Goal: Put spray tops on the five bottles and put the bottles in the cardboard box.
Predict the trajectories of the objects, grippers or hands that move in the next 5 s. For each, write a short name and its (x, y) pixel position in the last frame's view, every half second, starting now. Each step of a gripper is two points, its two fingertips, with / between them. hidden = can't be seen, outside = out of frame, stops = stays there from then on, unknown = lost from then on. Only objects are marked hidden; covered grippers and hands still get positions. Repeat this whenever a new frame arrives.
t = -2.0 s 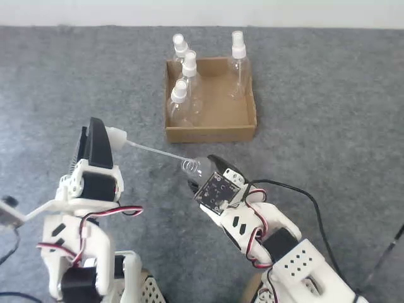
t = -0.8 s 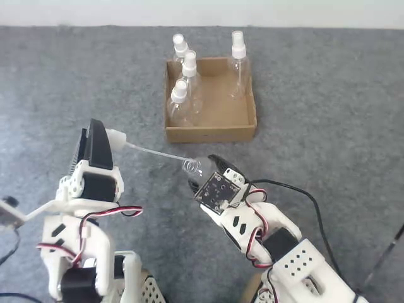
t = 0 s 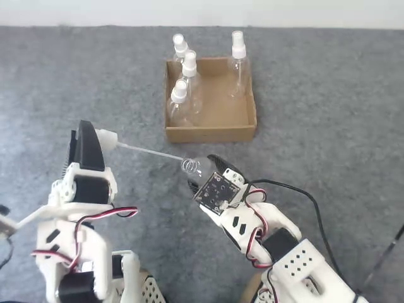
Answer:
white spray top with dip tube: (114, 141) (125, 144) (145, 149) (169, 156) (178, 158) (183, 159) (186, 159) (187, 160) (186, 157) (186, 155) (190, 157)
left gripper: (73, 131)/(83, 121) (87, 131)/(97, 122) (112, 132)/(122, 124) (144, 136)/(156, 132) (156, 144)/(173, 140) (163, 153)/(185, 148) (168, 155)/(192, 152) (151, 146)/(174, 144) (112, 137)/(132, 128) (132, 140)/(151, 132) (155, 144)/(173, 144)
right gripper: (188, 180)/(208, 156) (188, 180)/(208, 156) (188, 180)/(208, 156) (185, 181)/(206, 157) (186, 182)/(206, 156) (187, 181)/(207, 153) (188, 179)/(208, 152) (187, 176)/(209, 152) (186, 173)/(209, 150) (184, 172)/(207, 149) (182, 171)/(206, 150)

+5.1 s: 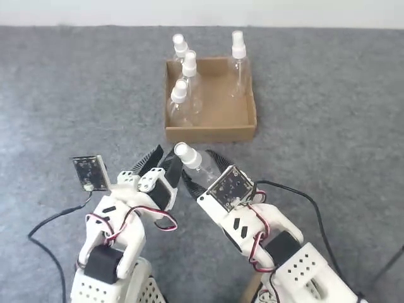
white spray top with dip tube: (191, 157) (192, 163) (194, 169) (203, 163) (213, 156) (217, 142) (212, 113) (216, 82) (227, 77) (225, 86) (228, 85)
clear plastic bottle: (208, 172) (207, 175) (207, 177) (216, 171) (225, 165) (228, 152) (221, 128) (221, 101) (229, 97) (227, 105) (230, 105)
left gripper: (160, 145)/(177, 146) (148, 144)/(166, 142) (137, 143)/(155, 137) (118, 145)/(136, 137) (117, 149)/(136, 144) (119, 151)/(138, 147) (120, 155)/(140, 152) stops
right gripper: (182, 170)/(206, 150) (183, 173)/(205, 153) (184, 176)/(205, 155) (194, 170)/(217, 151) (204, 164)/(228, 147) (205, 148)/(231, 130) (200, 123)/(228, 107) (204, 96)/(232, 87) (212, 90)/(241, 85) (212, 97)/(240, 91) (216, 97)/(243, 92)

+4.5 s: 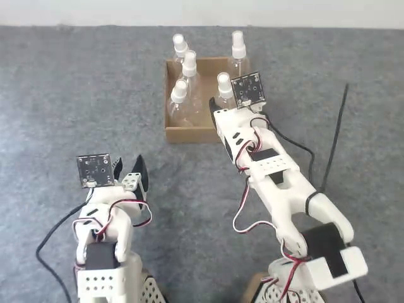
white spray top with dip tube: (225, 86) (228, 85) (232, 85) (237, 85) (241, 85) (243, 85) stops
clear plastic bottle: (227, 105) (230, 105) (233, 104) (236, 104) (240, 105) (242, 105) stops
left gripper: (121, 157)/(140, 155) (119, 157)/(138, 155) (117, 158)/(136, 155) (116, 158)/(136, 155) (116, 158)/(136, 155) (116, 158)/(136, 155) (116, 158)/(136, 155) (117, 157)/(136, 155) (119, 157)/(137, 155) (120, 157)/(130, 156) (120, 157)/(124, 158)
right gripper: (212, 97)/(240, 91) (216, 97)/(243, 92) (219, 98)/(246, 92) (222, 98)/(249, 93) (224, 98)/(251, 94) (226, 102)/(255, 98) (229, 104)/(258, 100) (236, 114)/(258, 111) (244, 127)/(256, 125) (256, 143)/(265, 142) (267, 156)/(274, 156)

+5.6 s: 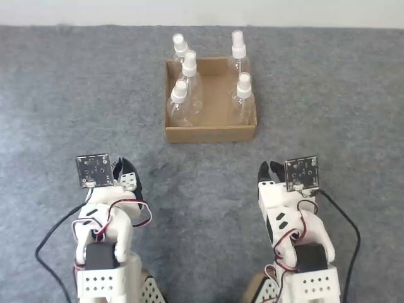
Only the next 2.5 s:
left gripper: (120, 157)/(124, 158) (120, 157)/(124, 158) (121, 165)/(125, 165) (124, 183)/(128, 182) (126, 191)/(130, 190) (127, 193)/(131, 192)
right gripper: (265, 162)/(271, 162) (265, 162)/(271, 162) (265, 195)/(271, 194) (265, 209)/(271, 208) stops

